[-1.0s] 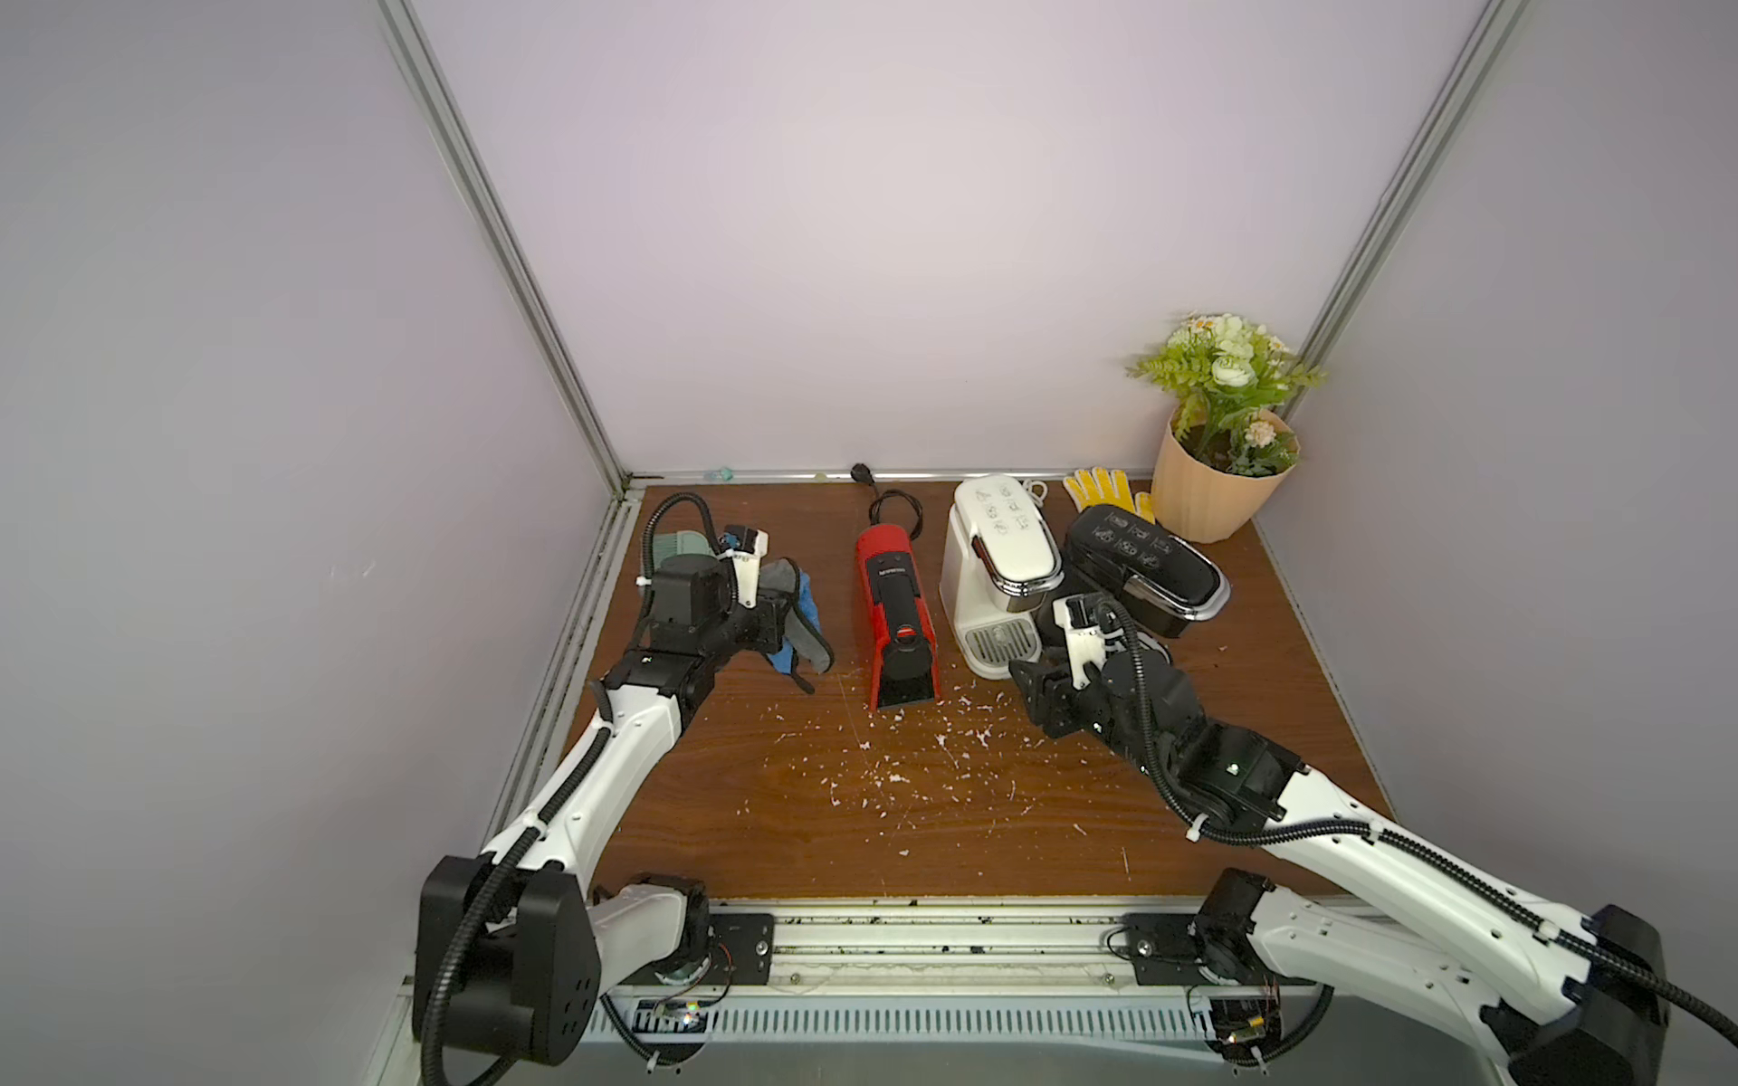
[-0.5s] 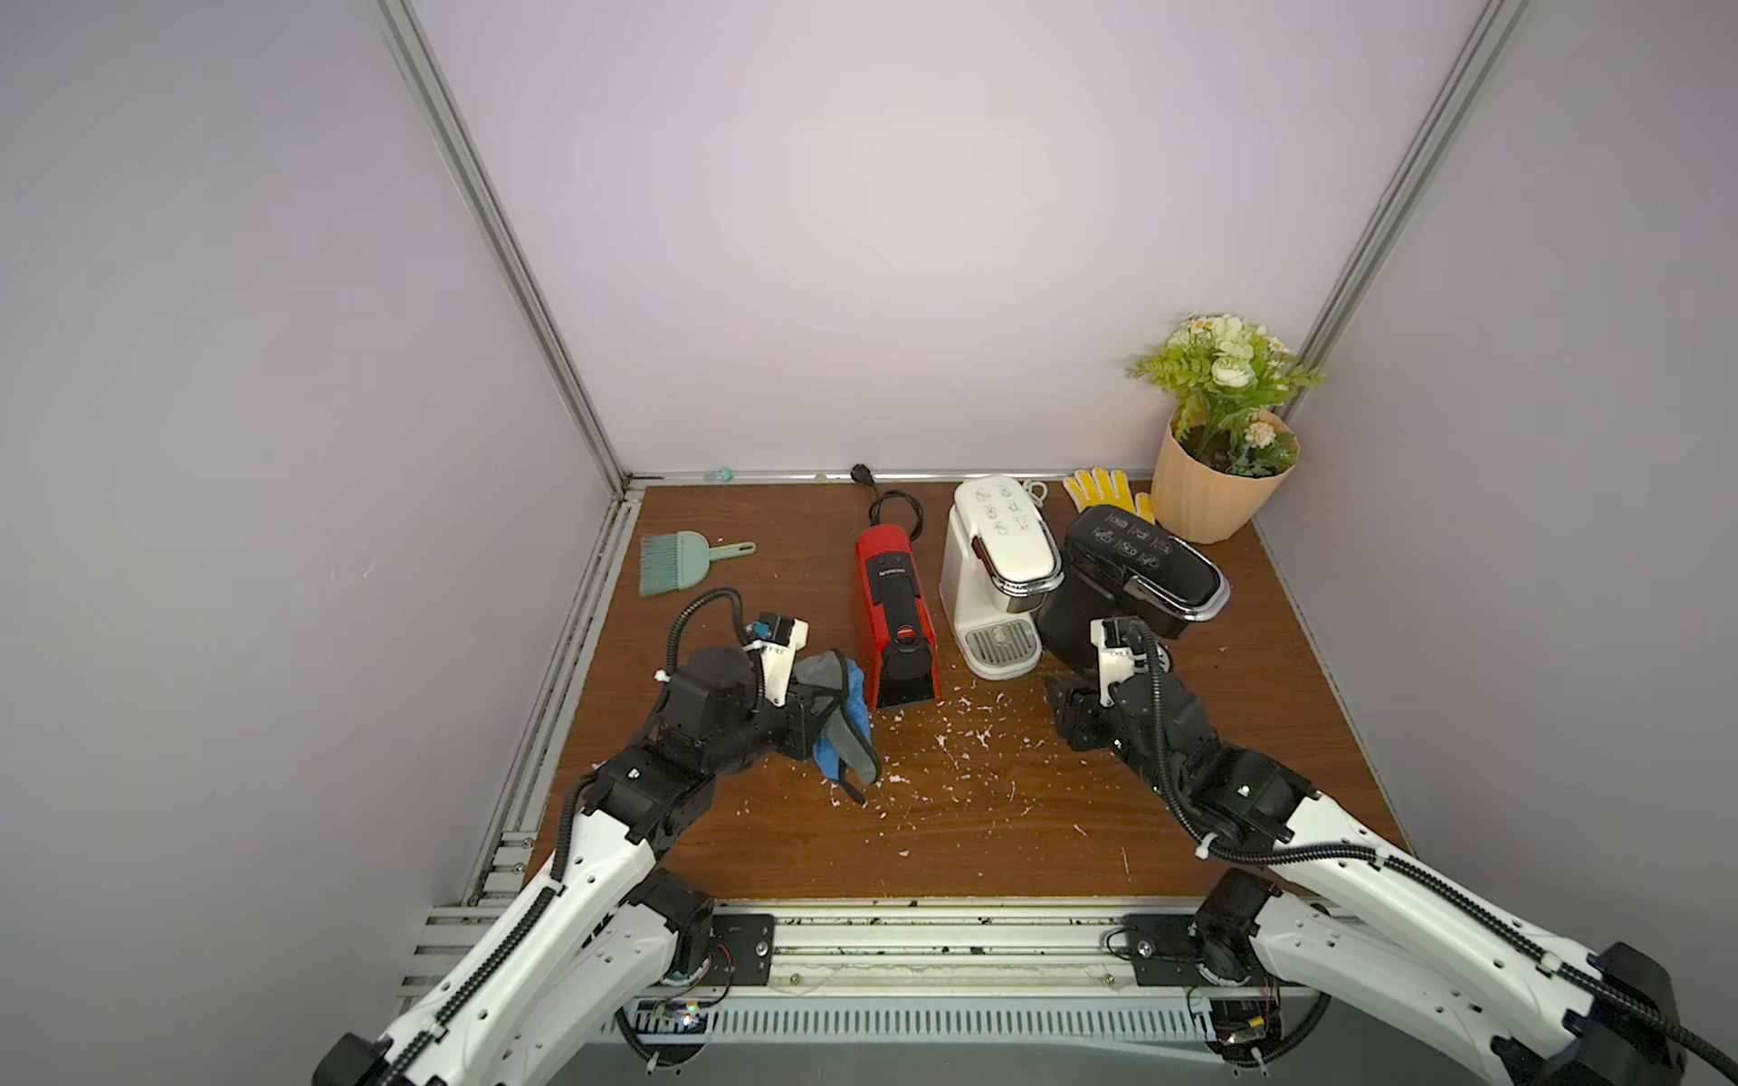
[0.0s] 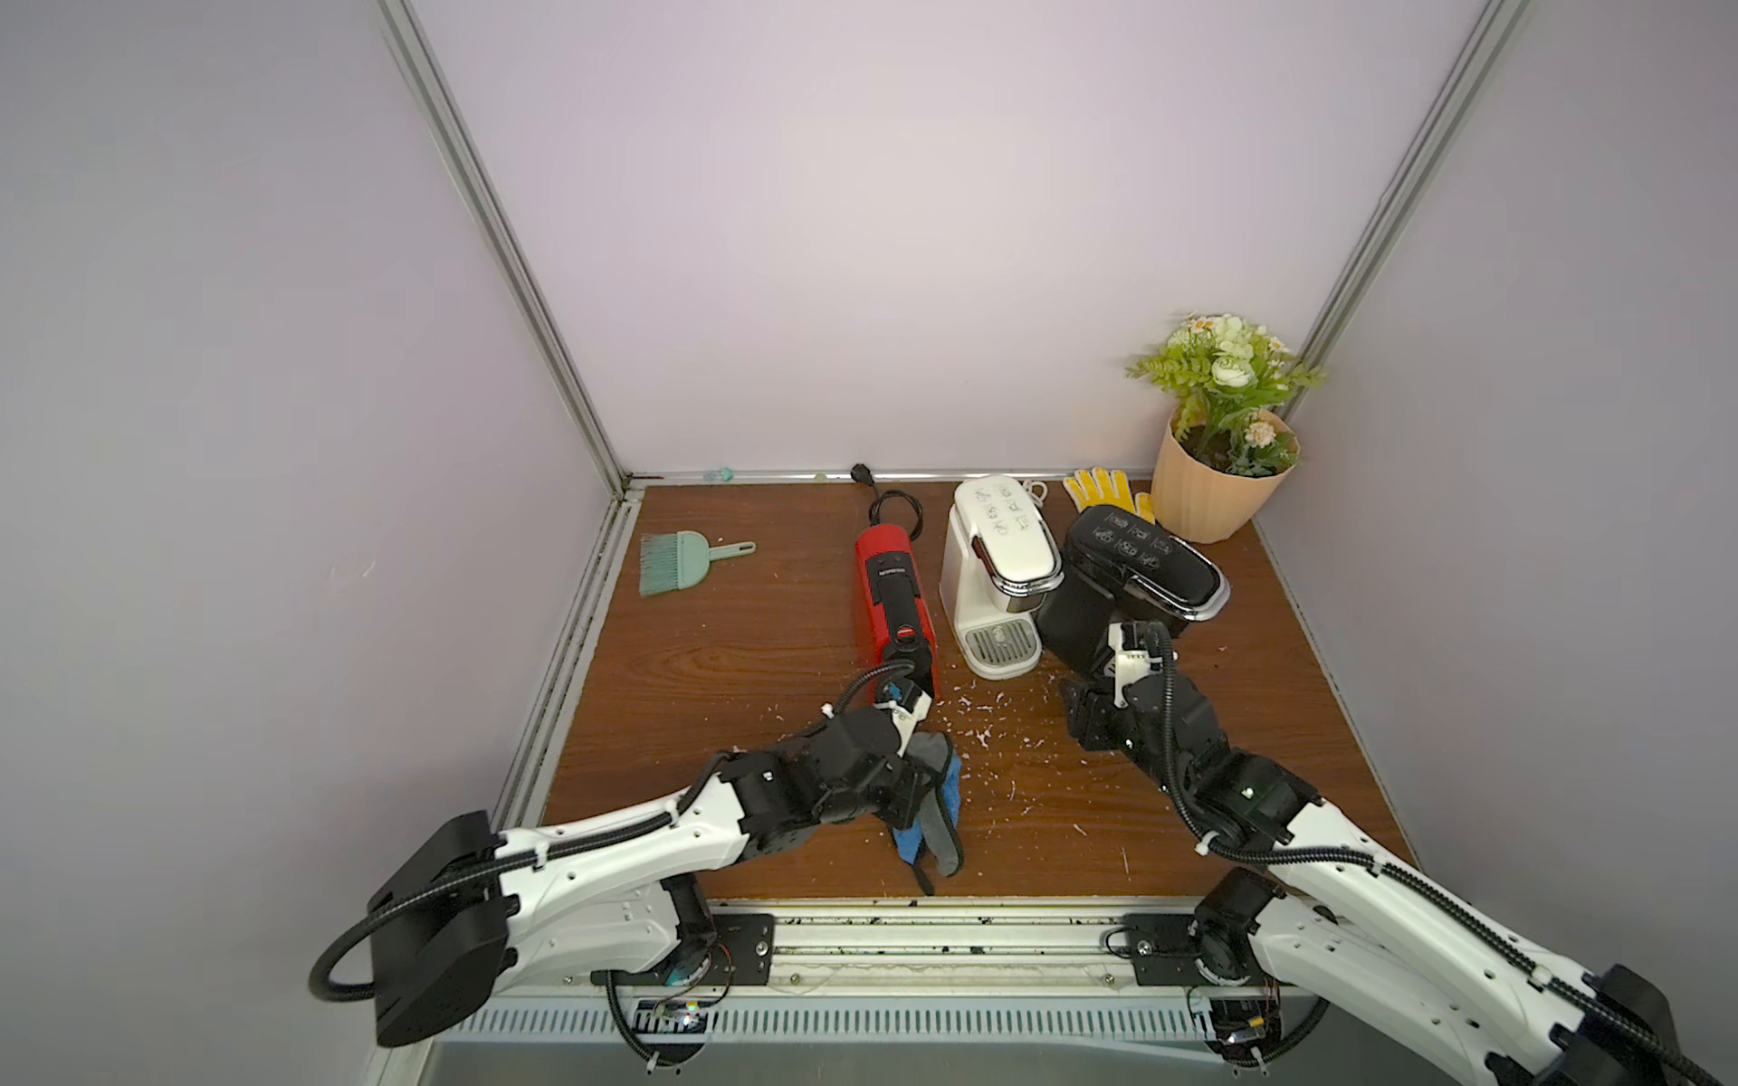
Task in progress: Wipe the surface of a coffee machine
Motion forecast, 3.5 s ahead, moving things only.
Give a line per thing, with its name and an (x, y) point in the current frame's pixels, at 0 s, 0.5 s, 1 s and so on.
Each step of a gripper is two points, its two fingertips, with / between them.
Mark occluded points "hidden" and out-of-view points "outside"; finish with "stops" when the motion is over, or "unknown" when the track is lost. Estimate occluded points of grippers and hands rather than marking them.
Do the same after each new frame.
blue and gray cloth: (923, 795) (987, 755) (1006, 742) stops
left gripper: (934, 776)/(926, 790) (1007, 738)/(994, 758) (962, 717)/(947, 756) (816, 672)/(818, 710) (750, 646)/(760, 681) stops
right gripper: (1067, 681)/(1075, 728) (1069, 684)/(1078, 730) (1087, 686)/(1091, 730) (1138, 679)/(1129, 723) (1174, 672)/(1159, 715) (1182, 662)/(1167, 703) (1164, 647)/(1152, 684) (1157, 641)/(1146, 676)

